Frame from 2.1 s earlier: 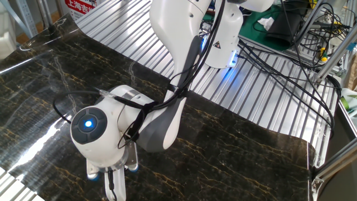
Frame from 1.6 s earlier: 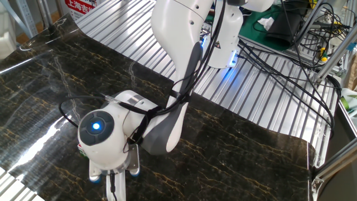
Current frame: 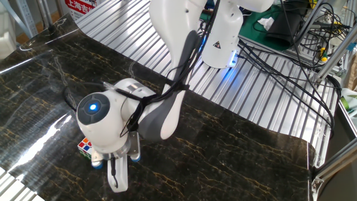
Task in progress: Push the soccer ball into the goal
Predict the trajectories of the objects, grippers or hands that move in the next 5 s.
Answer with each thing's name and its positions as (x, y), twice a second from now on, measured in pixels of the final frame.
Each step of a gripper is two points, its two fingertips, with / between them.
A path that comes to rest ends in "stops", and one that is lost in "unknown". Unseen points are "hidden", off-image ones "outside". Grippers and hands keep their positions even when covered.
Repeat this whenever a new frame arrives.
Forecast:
gripper: (128, 167)/(128, 167) (131, 162)/(131, 162) (138, 162)/(138, 162) (149, 164)/(149, 164) (156, 163)/(156, 163) (161, 162)/(161, 162) (166, 162)/(166, 162) (171, 163)/(171, 163) (171, 159)/(171, 159) (167, 157)/(167, 157) (161, 156)/(161, 156)

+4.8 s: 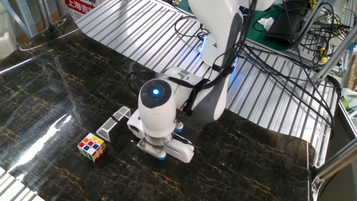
gripper: (164, 156)/(164, 156) (159, 156)/(159, 156) (157, 155)/(157, 155) (149, 151)/(149, 151) (132, 145)/(132, 145) (138, 151)/(138, 151) (151, 160)/(151, 160) (149, 161)/(149, 161) (148, 160)/(148, 160) (143, 158)/(143, 158) (137, 155)/(137, 155)

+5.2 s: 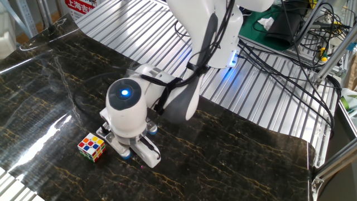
gripper: (135, 153)/(135, 153) (134, 151)/(134, 151) (134, 150)/(134, 150) (134, 148)/(134, 148) (133, 147)/(133, 147) (127, 142)/(127, 142) (126, 139)/(126, 139) (130, 141)/(130, 141) (140, 142)/(140, 142) (144, 139)/(144, 139) (150, 130)/(150, 130)

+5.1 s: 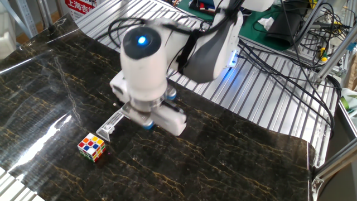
gripper: (152, 127)/(152, 127) (158, 119)/(158, 119) (158, 111)/(158, 111) (156, 101)/(156, 101) (156, 97)/(156, 97) (157, 92)/(157, 92) stops

